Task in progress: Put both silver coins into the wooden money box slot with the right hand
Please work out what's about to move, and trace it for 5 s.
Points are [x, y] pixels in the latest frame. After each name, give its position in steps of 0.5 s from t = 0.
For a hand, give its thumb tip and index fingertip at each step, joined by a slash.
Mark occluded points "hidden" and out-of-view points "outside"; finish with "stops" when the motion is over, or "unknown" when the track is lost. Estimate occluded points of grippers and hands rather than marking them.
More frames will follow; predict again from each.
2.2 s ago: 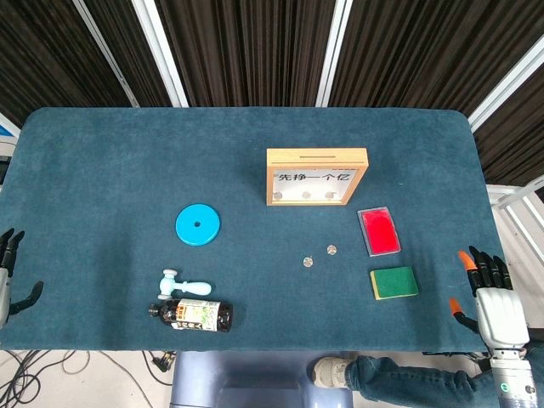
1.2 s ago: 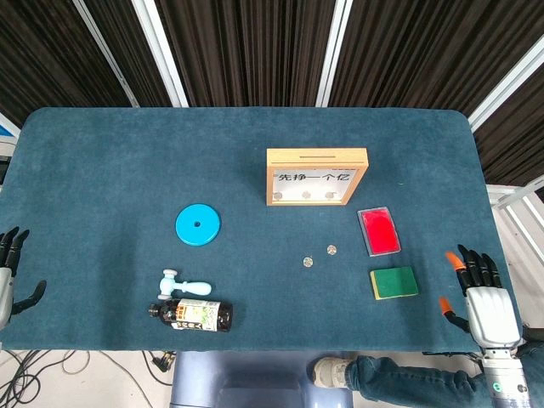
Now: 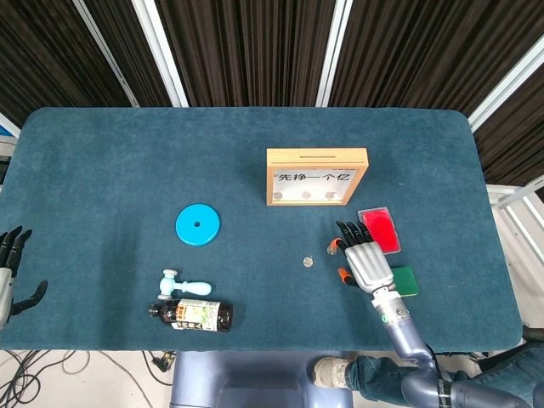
silver coin: [332, 250] [332, 250] [332, 250] [332, 250] [332, 250] [332, 250] [331, 251] [329, 254] [328, 253] [326, 253] [343, 233]
right hand: [340, 269]/[331, 247] [338, 265]/[331, 245] [338, 262]/[333, 246] [338, 262]/[332, 245] [338, 261]/[332, 245] [336, 260]/[330, 247] [335, 260]/[330, 247] [333, 257]/[330, 251] [330, 255]/[329, 251] [329, 255]/[328, 252] [345, 235]/[345, 231]

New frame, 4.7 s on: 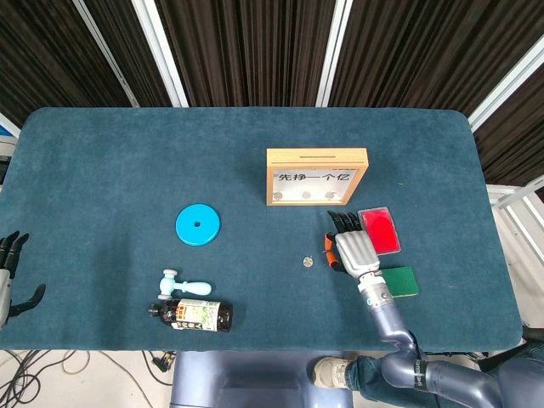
silver coin: [326, 252] [354, 221] [356, 173] [332, 147] [321, 150] [320, 148] [321, 151] [321, 153] stops
right hand: [328, 253]/[327, 249] [357, 223]/[356, 218] [360, 175]/[360, 171] [337, 149]/[337, 144] [326, 152]/[325, 147] [325, 150]/[324, 145] [325, 152]/[325, 147] [326, 154]/[325, 149] stops

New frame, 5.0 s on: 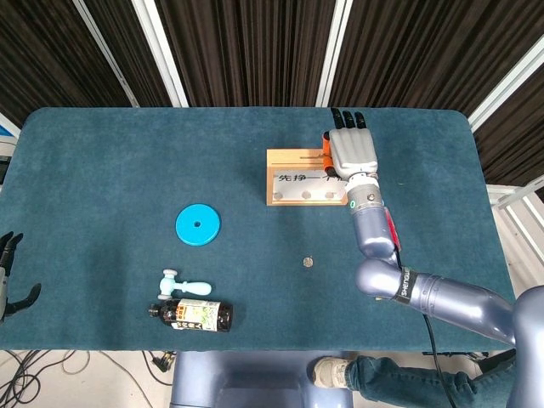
silver coin: [322, 156] [304, 193] stops
right hand: [326, 157]/[326, 153] [325, 159]/[322, 146] [334, 165]/[329, 146] [343, 200]/[336, 174] [352, 265]/[343, 233] [350, 291]/[340, 259] [330, 287]/[320, 259] [320, 278]/[313, 256] [317, 275]/[311, 256] [314, 272]/[309, 258] [311, 271]/[305, 259]

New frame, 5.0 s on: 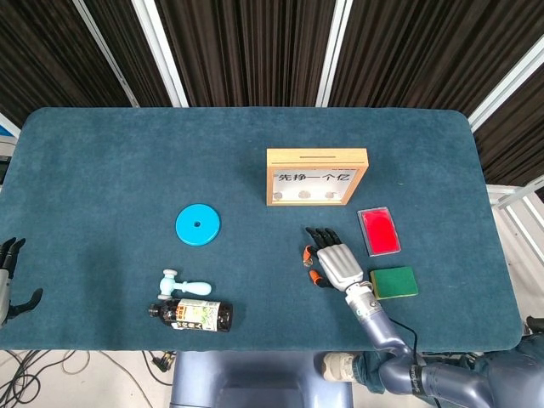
silver coin: [308, 262] [308, 262] [308, 260] [309, 263] [310, 265] [316, 251] [332, 217] [327, 191] [313, 164] [311, 152] [315, 150]
right hand: [311, 271]/[305, 259] [313, 270]/[307, 258] [312, 269]/[307, 257] [311, 268]/[309, 260] [312, 266]/[311, 262] [316, 252]/[316, 249] [333, 219]/[333, 214] [329, 193]/[328, 188] [316, 166]/[315, 161] [315, 154]/[314, 149] [318, 152]/[317, 146]

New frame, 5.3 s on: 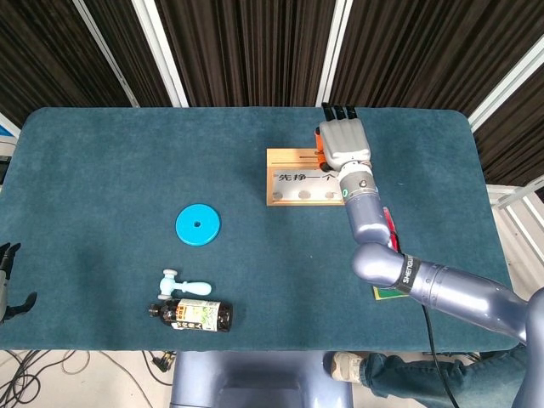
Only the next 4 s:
silver coin: [303, 195] [303, 195] [303, 195] [303, 195] [303, 195] [298, 195] [292, 196] stops
silver coin: [318, 153] [319, 154] [319, 155] [318, 153] [317, 153] [318, 170] [321, 194] stops
right hand: [321, 155]/[320, 150] [322, 156]/[321, 151] [322, 158]/[321, 152] [322, 155]/[321, 149] [322, 155]/[321, 150] [321, 158]/[320, 152] [324, 156]/[321, 143] [353, 184]/[346, 156] [400, 247]/[392, 211]

